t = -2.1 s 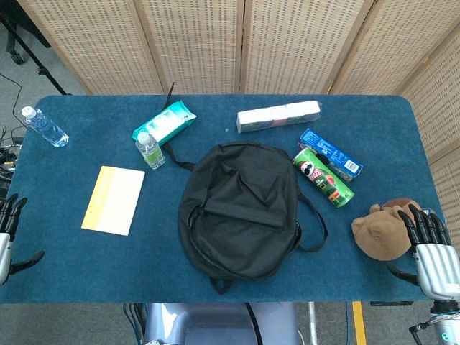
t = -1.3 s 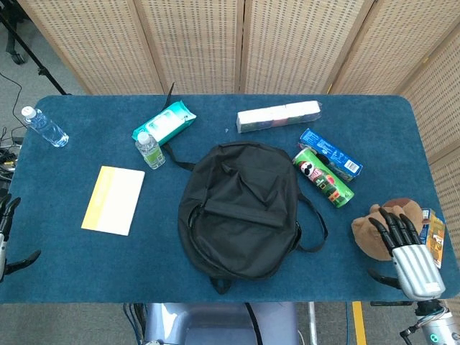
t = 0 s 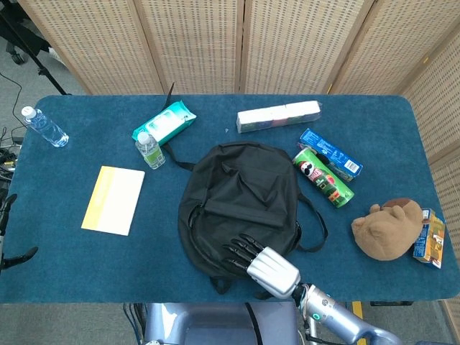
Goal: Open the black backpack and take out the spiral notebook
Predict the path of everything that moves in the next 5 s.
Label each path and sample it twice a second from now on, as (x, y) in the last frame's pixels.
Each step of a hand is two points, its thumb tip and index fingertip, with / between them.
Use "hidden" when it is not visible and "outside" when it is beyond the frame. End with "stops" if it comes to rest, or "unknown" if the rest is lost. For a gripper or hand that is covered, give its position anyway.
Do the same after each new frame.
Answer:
left robot hand: (37, 248)/(17, 194) (35, 247)/(13, 193) (36, 247)/(14, 193) (44, 246)/(25, 193) (71, 246)/(62, 194) (121, 248)/(131, 205) (162, 257)/(182, 226) (191, 260)/(208, 232) (219, 255)/(243, 228) (233, 251)/(255, 222) (241, 248)/(261, 222)
right robot hand: (256, 295)/(224, 259) (243, 282)/(215, 248) (241, 266)/(225, 241) (243, 246)/(235, 228) (246, 224)/(239, 206) (249, 208)/(241, 187) (251, 202)/(243, 181) (250, 204)/(240, 182) (250, 206)/(240, 184) (257, 204)/(247, 182) (263, 203)/(252, 180)

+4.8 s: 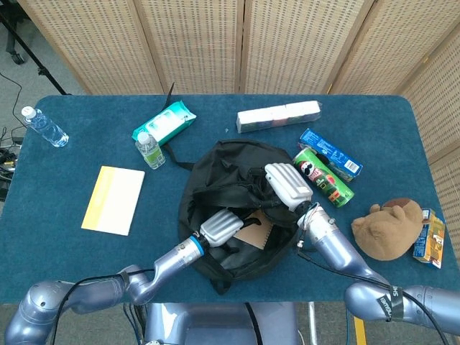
brown spiral notebook: (251, 215) (251, 215) (253, 208) (253, 206) (249, 207) (246, 215) (233, 227) (213, 235) (180, 238) (117, 239) (97, 224)
left robot hand: (239, 250)/(260, 223) (244, 243)/(263, 219) (247, 231)/(262, 214) (244, 227)/(259, 212) (238, 227)/(250, 214) (231, 233)/(244, 223) (217, 229)/(229, 222) (198, 226)/(208, 218) (151, 216)/(162, 213) (98, 201)/(109, 203) (83, 194)/(89, 190)
right robot hand: (263, 201)/(252, 178) (264, 206)/(253, 183) (263, 211)/(252, 188) (267, 207)/(255, 184) (272, 203)/(261, 177) (271, 198)/(260, 173) (273, 191)/(266, 166) (274, 188)/(269, 165) (284, 193)/(278, 172) (289, 210)/(283, 191) (283, 229)/(277, 208)

